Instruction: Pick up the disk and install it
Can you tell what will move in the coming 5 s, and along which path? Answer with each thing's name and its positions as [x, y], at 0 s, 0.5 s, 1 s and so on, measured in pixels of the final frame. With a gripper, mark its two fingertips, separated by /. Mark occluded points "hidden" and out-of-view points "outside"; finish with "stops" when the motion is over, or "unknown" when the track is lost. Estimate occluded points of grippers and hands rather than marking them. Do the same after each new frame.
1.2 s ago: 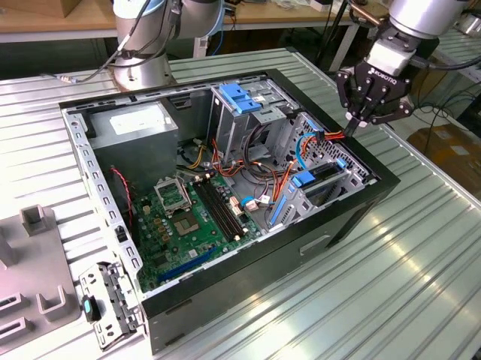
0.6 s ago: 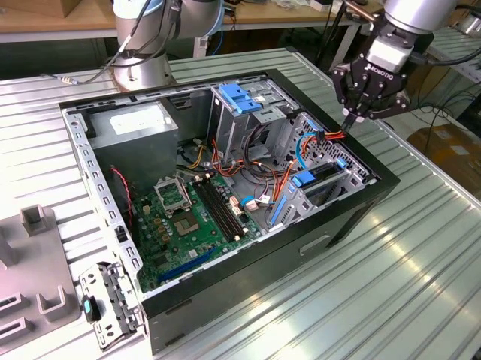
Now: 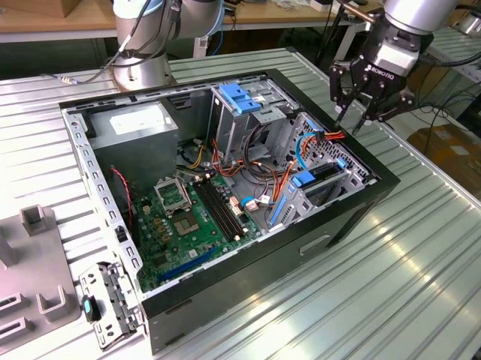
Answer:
gripper: [341, 123]/[352, 128] [335, 122]/[357, 130] [334, 124]/[355, 131] [333, 126]/[354, 131] [332, 127]/[353, 131] [333, 128]/[353, 131] [335, 131]/[356, 133] [337, 132]/[353, 133] [339, 132]/[351, 133] stops

